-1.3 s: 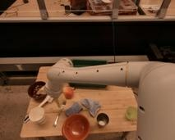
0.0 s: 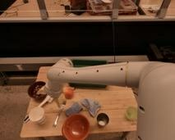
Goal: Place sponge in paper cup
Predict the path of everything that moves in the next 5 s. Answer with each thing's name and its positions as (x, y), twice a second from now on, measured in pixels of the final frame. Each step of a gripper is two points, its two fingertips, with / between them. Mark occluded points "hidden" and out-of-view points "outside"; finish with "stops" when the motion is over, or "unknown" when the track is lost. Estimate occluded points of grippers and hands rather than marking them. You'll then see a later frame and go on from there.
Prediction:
blue sponge: (74, 109) (74, 109) (74, 109) (74, 109) (74, 109) (74, 109) (74, 109) (73, 110) (73, 110) (72, 111) (70, 111)
robot's right gripper: (57, 105)/(38, 94) (57, 105)/(38, 94) (58, 106)/(40, 95) (75, 108)/(58, 96) (81, 109)/(63, 96) (79, 109)/(62, 97) (79, 108)/(63, 98) (79, 109)/(62, 102) (80, 110)/(64, 103) (77, 110)/(67, 106) (72, 108)/(70, 107)

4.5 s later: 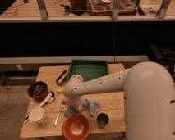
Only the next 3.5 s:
blue sponge: (72, 111) (70, 111) (69, 104) (55, 106) (41, 108) (35, 111) (33, 113) (31, 114)
robot's right gripper: (77, 110)/(67, 106) (72, 108)/(70, 107) (68, 98)/(67, 98) (55, 93)/(54, 92) (39, 101)/(37, 100) (33, 105)/(32, 105) (38, 108)/(26, 106) (42, 110)/(20, 107)

